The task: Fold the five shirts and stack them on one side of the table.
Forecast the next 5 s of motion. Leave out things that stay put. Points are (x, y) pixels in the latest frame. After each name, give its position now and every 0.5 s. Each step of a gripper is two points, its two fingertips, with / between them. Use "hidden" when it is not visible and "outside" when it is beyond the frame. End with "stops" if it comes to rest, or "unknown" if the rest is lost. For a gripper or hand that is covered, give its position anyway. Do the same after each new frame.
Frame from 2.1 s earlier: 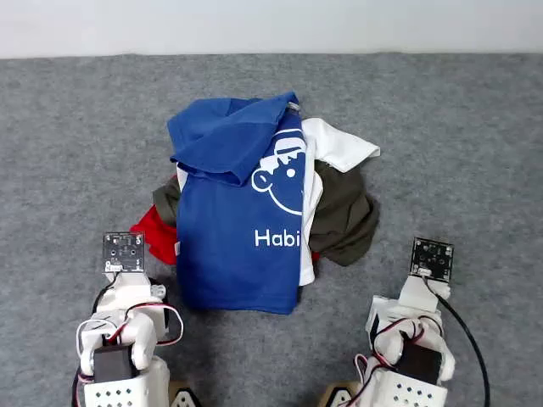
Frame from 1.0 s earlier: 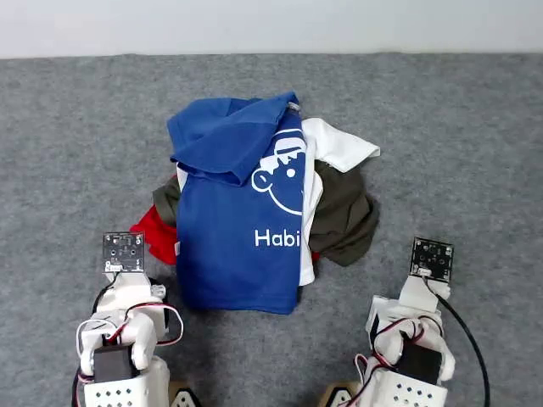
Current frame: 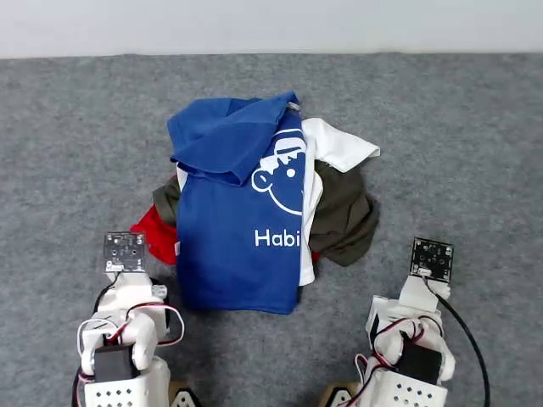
blue printed shirt: (239, 203) (239, 203) (239, 203) (238, 203) (237, 203) (227, 196) (183, 165) hidden hidden (25, 187) (25, 191)
white shirt: (271, 188) (271, 188) (271, 188) (271, 189) (270, 190) (265, 190) (238, 186) (156, 196) (36, 213) (27, 228) (31, 232)
dark olive shirt: (280, 206) (280, 206) (280, 206) (280, 206) (280, 206) (279, 206) (277, 205) (207, 211) (92, 219) (70, 221) (70, 221)
left gripper: (142, 279)/(150, 279) (145, 275)/(154, 276) (149, 256)/(165, 261) (171, 242)/(183, 247) (192, 228)/(202, 233) (196, 207)/(204, 211) (135, 159)/(143, 162) outside outside (0, 178)/(15, 187) (62, 183)/(85, 201)

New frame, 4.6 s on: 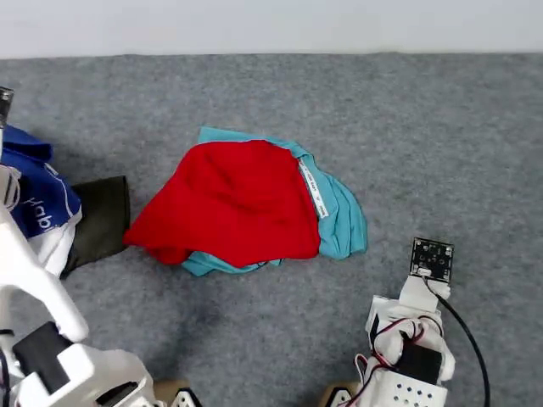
red shirt: (232, 204) (232, 204) (232, 204) (232, 204) (216, 194) (176, 169) (117, 172) (72, 176) (37, 189) (52, 202) (57, 202)
teal shirt: (273, 203) (273, 203) (273, 203) (273, 203) (257, 207) (217, 217) (150, 226) (107, 235) (59, 252) (62, 263) (65, 263)
left gripper: (0, 178)/(15, 187) (77, 184)/(103, 205) (155, 207)/(184, 236) (208, 237)/(229, 267) (191, 216)/(206, 237) (130, 155)/(137, 159) (71, 137)/(79, 140) (47, 138)/(55, 142) outside outside (7, 232)/(16, 236)

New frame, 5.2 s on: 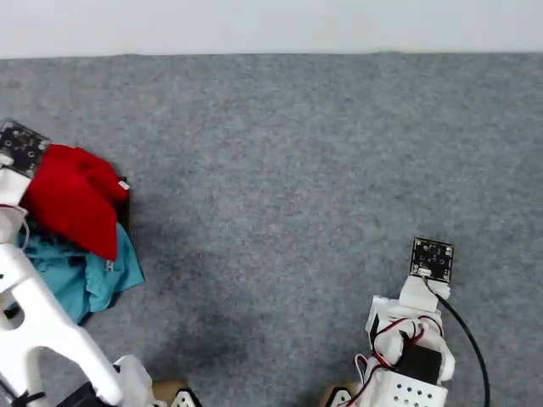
blue printed shirt: hidden (24, 195) (24, 195) (24, 195) (24, 195) (24, 195) (24, 195) hidden hidden hidden (15, 226)
red shirt: (59, 203) (64, 217) (64, 218) (64, 218) (64, 218) (64, 218) (64, 218) (63, 214) (62, 209) (58, 164) (153, 231)
teal shirt: (66, 263) (75, 267) (76, 273) (77, 276) (78, 278) (78, 278) (78, 278) (79, 277) (80, 276) (89, 268) (117, 274)
left gripper: (14, 220)/(23, 225) (44, 219)/(53, 225) (56, 250)/(70, 278) (65, 246)/(77, 266) (68, 236)/(80, 253) (71, 255)/(99, 291) (74, 269)/(87, 283) (63, 236)/(71, 241) (49, 191)/(58, 195) (14, 25)/(25, 25) (100, 0)/(161, 0)

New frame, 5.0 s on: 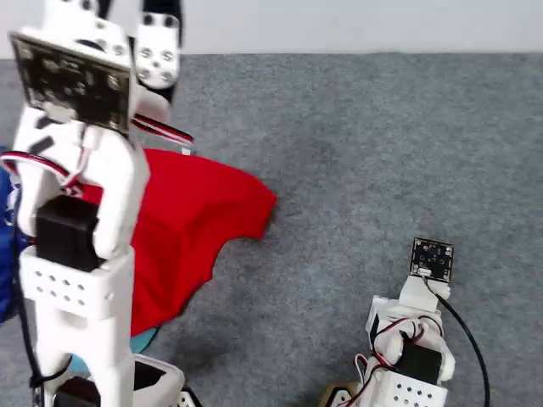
red shirt: (153, 231) (153, 231) (153, 231) (153, 231) (153, 231) (153, 231) (153, 231) (154, 229) (157, 227) (188, 216) (265, 210)
left gripper: (100, 0)/(161, 0) (113, 118)/(156, 128) (86, 181)/(114, 195) (32, 208)/(47, 222) (0, 225)/(7, 237) outside outside outside outside outside (0, 267)/(19, 273)
right gripper: (399, 302)/(407, 304) (399, 302)/(407, 304) (394, 293)/(402, 294) (385, 278)/(394, 278) (352, 275)/(361, 269) (282, 288)/(291, 271) (211, 302)/(220, 272) (193, 291)/(200, 265) (210, 264)/(215, 251) (284, 228)/(288, 221) (385, 207)/(390, 201)

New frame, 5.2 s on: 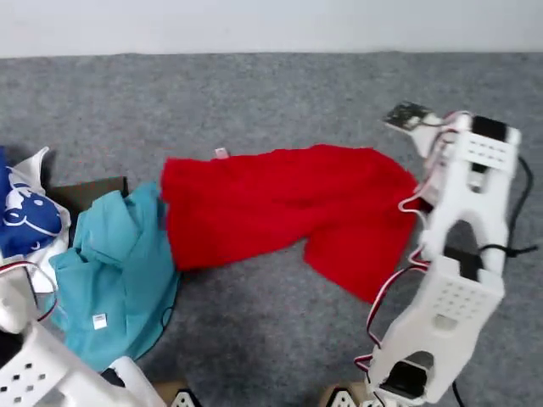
red shirt: (304, 211) (306, 212) (309, 212) (309, 212) (309, 212) (310, 212) (316, 217) (321, 223) (324, 221) stops
left gripper: (0, 267)/(19, 273) (3, 267)/(23, 273) (7, 267)/(27, 273) (7, 267)/(27, 273) (7, 267)/(27, 273) (11, 266)/(31, 272) (78, 259)/(98, 268) (172, 252)/(191, 262) (218, 232)/(236, 243) (224, 219)/(239, 232) (232, 244)/(245, 263)
right gripper: (423, 204)/(428, 198) (407, 227)/(418, 212) (392, 249)/(408, 226) (369, 282)/(387, 259) (363, 292)/(376, 277) (379, 283)/(387, 275) (418, 281)/(425, 275) (451, 285)/(457, 279) (455, 287)/(462, 282) stops

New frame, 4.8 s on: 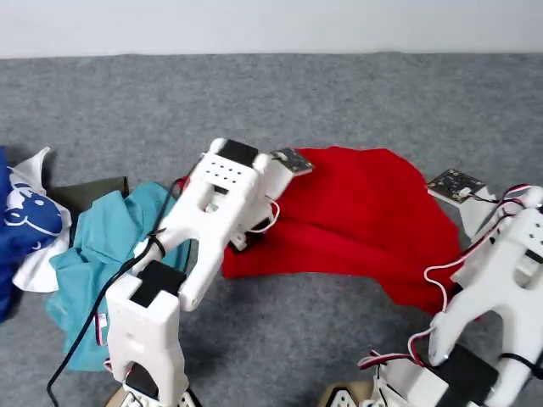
red shirt: (326, 218) (326, 218) (326, 219) (325, 189) (325, 159) (358, 143) (363, 180) (358, 201) (351, 204) (345, 169) (345, 155)
left gripper: (232, 234)/(246, 250) (232, 259)/(243, 282) (232, 266)/(238, 272) (220, 200)/(227, 206) (209, 134)/(216, 139) (182, 53)/(189, 57) (144, 62)/(154, 72) (168, 115)/(176, 123) (200, 154)/(207, 159) (208, 104)/(214, 109) (214, 80)/(229, 94)
right gripper: (455, 287)/(462, 282) (455, 287)/(462, 282) (455, 287)/(462, 282) (473, 217)/(480, 211) (492, 146)/(499, 140) (516, 62)/(525, 56) (535, 66)/(540, 60) (509, 95)/(515, 89) (477, 109)/(484, 103) (460, 64)/(466, 58) (453, 55)/(463, 44)

